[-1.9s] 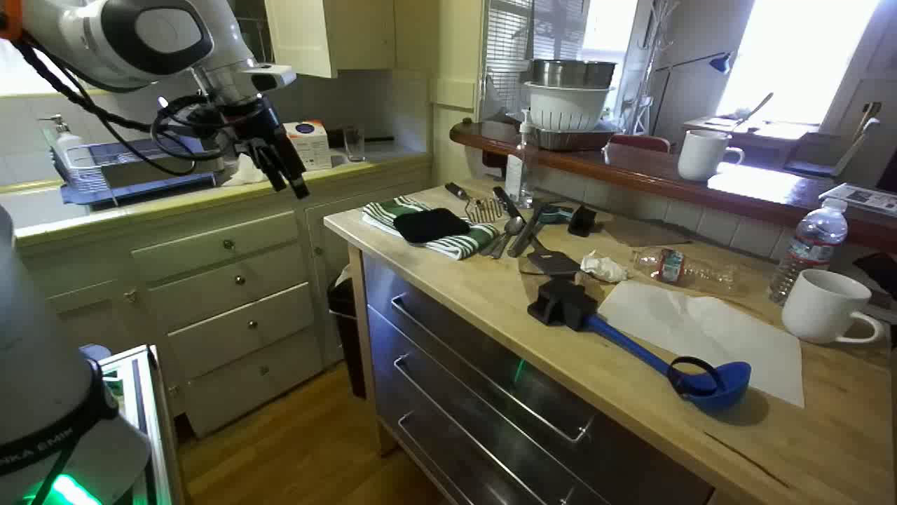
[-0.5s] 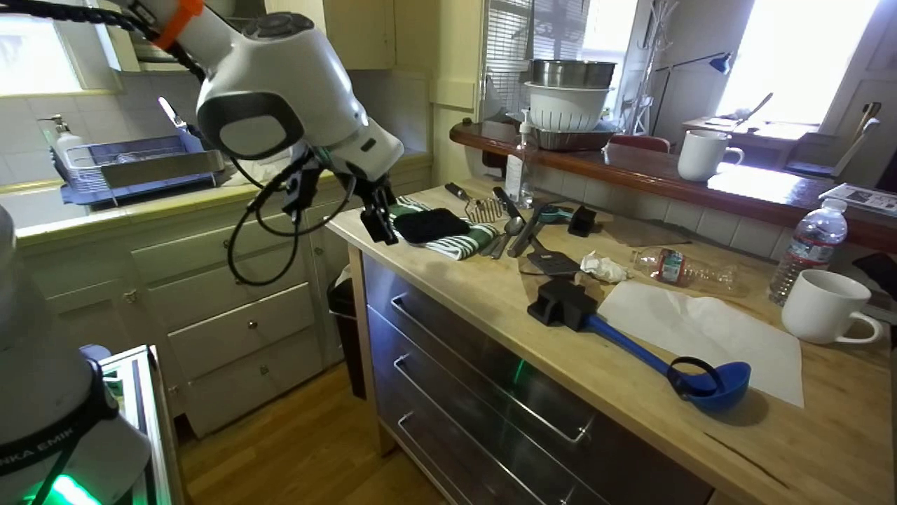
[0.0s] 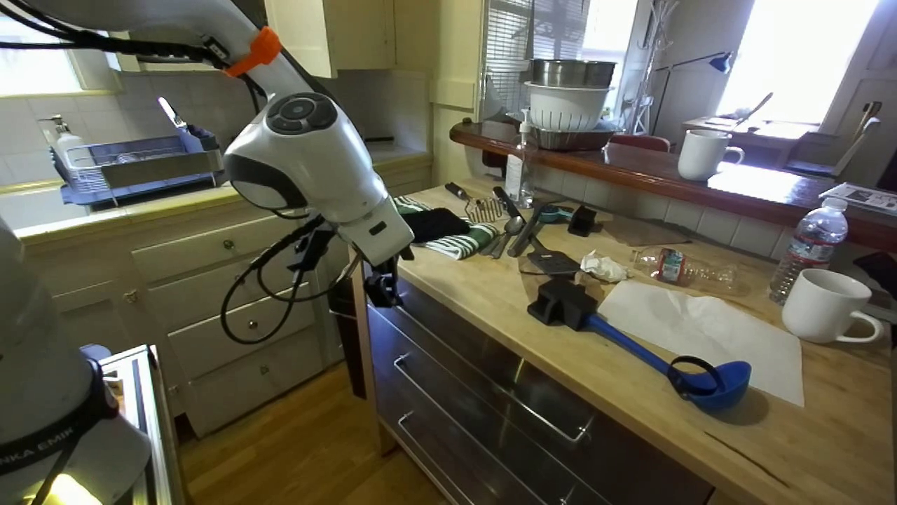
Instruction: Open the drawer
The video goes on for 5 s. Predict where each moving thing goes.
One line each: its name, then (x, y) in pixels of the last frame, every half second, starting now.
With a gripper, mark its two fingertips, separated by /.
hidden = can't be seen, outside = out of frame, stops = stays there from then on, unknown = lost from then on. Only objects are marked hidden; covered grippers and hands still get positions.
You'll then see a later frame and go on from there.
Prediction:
gripper: (398, 302)/(407, 260) (397, 303)/(408, 260) (392, 348)/(414, 302) (409, 368)/(435, 323) (422, 402)/(448, 359) (439, 410)/(463, 369) (448, 401)/(470, 363) (457, 390)/(474, 358) (460, 388)/(473, 365) (469, 374)/(473, 366) (457, 382)/(462, 374)

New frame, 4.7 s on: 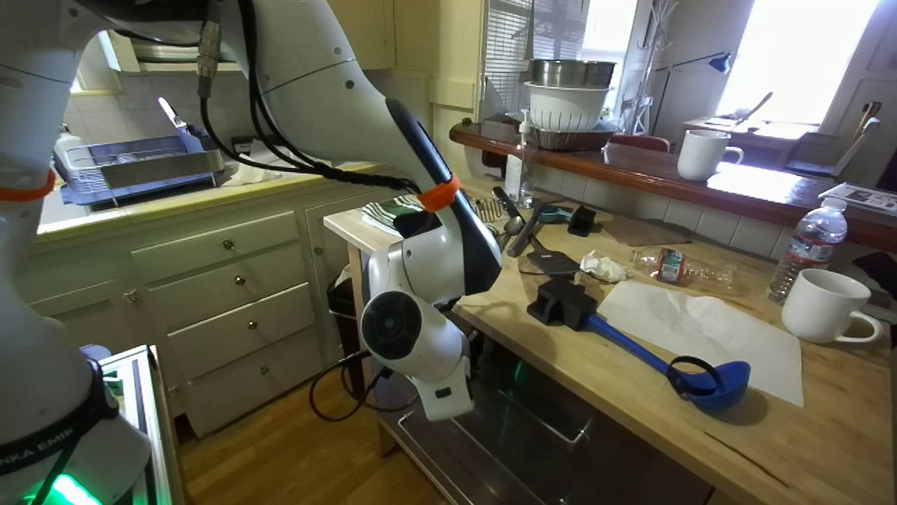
stainless steel cutlery drawer: (521, 389) (504, 396) (486, 403) (475, 407) (488, 402) stops
gripper: (467, 375)/(471, 367) (436, 398)/(441, 389) (360, 451)/(375, 431) (326, 481)/(361, 431) (348, 464)/(380, 409) (358, 462)/(387, 404) (371, 458)/(396, 396) (357, 453)/(375, 386) (372, 401)/(375, 344) (393, 243)/(388, 232) (414, 241)/(413, 241)

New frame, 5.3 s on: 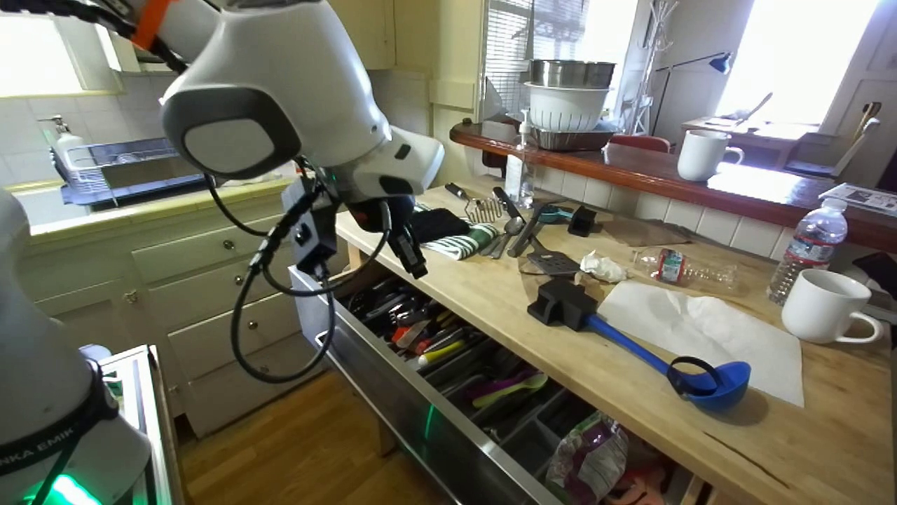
stainless steel cutlery drawer: (491, 401) (491, 401) (491, 401) (491, 401) (491, 401) (491, 401) (491, 401) (481, 403) (470, 405) (451, 409) (433, 412)
gripper: (420, 275)/(420, 275) (417, 319)/(417, 319) (417, 322)/(417, 322) (415, 329)/(414, 329) (421, 332)/(420, 331) (424, 331)/(424, 331) (426, 352)/(425, 352) (411, 380)/(411, 379) (388, 403)/(388, 403) (360, 420)/(360, 420) (362, 420)/(362, 419)

